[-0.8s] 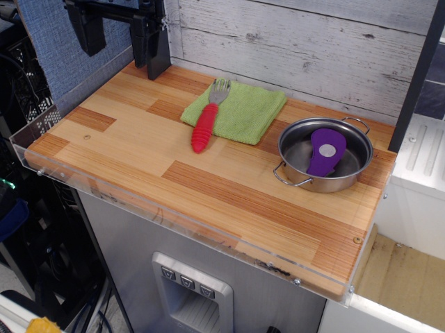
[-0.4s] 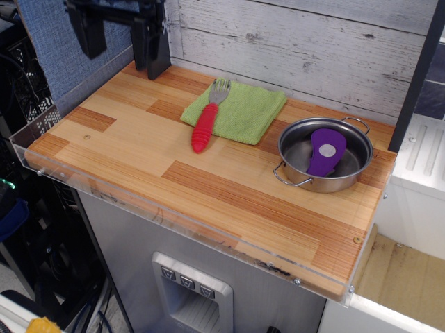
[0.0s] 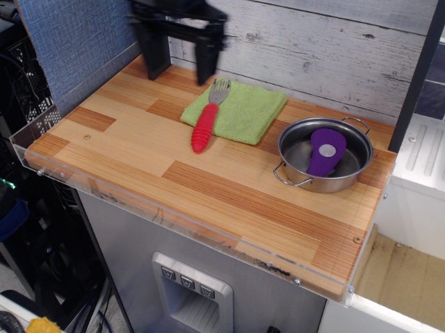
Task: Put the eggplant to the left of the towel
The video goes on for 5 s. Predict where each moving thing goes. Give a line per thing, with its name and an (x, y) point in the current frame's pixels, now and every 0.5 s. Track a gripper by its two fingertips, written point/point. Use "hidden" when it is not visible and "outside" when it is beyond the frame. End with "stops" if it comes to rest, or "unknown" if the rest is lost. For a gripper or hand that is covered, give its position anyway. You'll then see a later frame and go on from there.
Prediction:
purple toy eggplant: (326, 151) (326, 151) (326, 151) (326, 151) (319, 151) (325, 153) (304, 142) (242, 111) (179, 81) (153, 75) (153, 83)
black robot gripper: (154, 71)/(204, 83) (221, 101)/(268, 115) (277, 127)/(323, 144) (299, 138)/(345, 157) (302, 157)/(345, 178) (307, 157)/(344, 176) (286, 145)/(319, 161) (226, 114)/(259, 129) (165, 83)/(199, 97) (139, 78)/(173, 92) (140, 88)/(170, 100)

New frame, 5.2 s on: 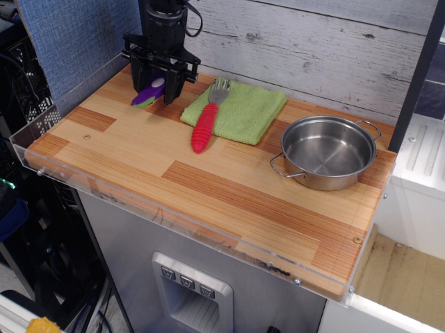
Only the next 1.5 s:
purple toy eggplant: (153, 87) (169, 88) (175, 90) (177, 90)
black robot gripper: (140, 92)/(169, 103) (156, 92)/(185, 103) (156, 92)/(191, 102) (152, 52)/(194, 62)

